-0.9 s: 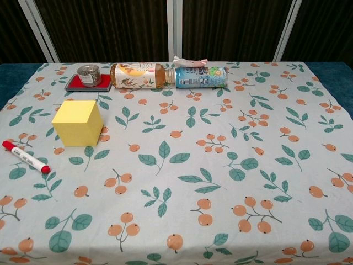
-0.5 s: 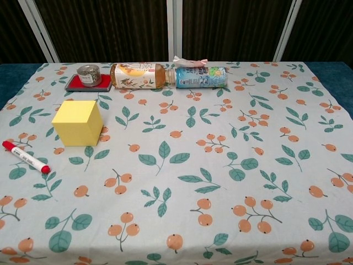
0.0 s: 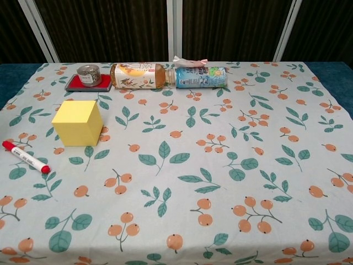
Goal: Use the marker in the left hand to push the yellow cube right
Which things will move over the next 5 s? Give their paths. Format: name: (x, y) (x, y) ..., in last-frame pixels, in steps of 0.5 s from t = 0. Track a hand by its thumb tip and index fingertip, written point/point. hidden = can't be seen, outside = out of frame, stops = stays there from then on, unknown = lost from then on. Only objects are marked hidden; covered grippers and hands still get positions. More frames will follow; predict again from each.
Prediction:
red and white marker: (26, 157) (26, 157) (26, 157) (26, 157) (26, 157) (21, 151) (8, 133) (30, 124) (57, 122) (99, 121) (126, 126)
yellow cube: (78, 123) (78, 123) (78, 123) (78, 123) (78, 123) (78, 123) (78, 123) (81, 123) (101, 123) (140, 126) (169, 131)
five-fingered robot hand: outside (0, 153)/(26, 129) (8, 158)/(28, 140) (15, 161)/(27, 148) (17, 161)/(21, 151) (10, 157)/(9, 147) outside (21, 130)/(19, 120) (50, 128)/(50, 118) (88, 127)/(89, 117) (114, 131)/(115, 121)

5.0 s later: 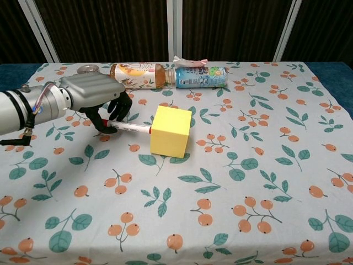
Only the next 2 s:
red and white marker: (127, 126) (147, 131) (147, 130) (105, 124) (110, 125)
yellow cube: (171, 131) (195, 136) (206, 139) stops
five-fingered robot hand: (116, 131)/(117, 121) (138, 136)/(139, 126) (138, 135)/(140, 125) (94, 127)/(101, 120) (45, 100)/(63, 76)

